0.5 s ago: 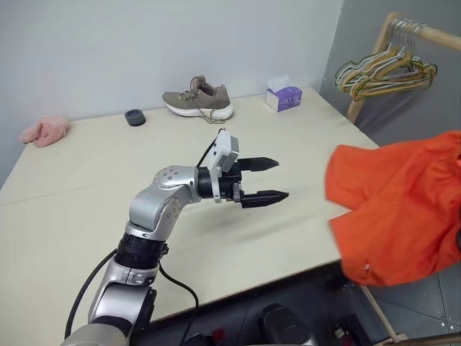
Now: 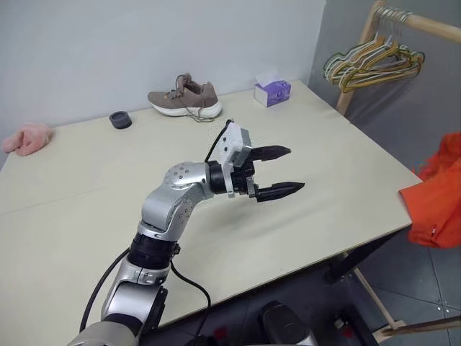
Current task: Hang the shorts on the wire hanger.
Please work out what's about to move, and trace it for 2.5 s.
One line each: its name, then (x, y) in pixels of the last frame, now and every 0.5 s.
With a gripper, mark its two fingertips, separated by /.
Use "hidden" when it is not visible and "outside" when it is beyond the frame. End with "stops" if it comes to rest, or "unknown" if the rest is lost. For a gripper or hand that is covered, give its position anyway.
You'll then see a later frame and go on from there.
orange shorts: (439, 200) (438, 200) (438, 206) (437, 213) (434, 217) (437, 213)
left gripper: (291, 151)/(305, 185) (305, 144)/(319, 182) (310, 143)/(325, 180) (298, 138)/(317, 172) (277, 131)/(299, 159) (225, 135)/(252, 152)

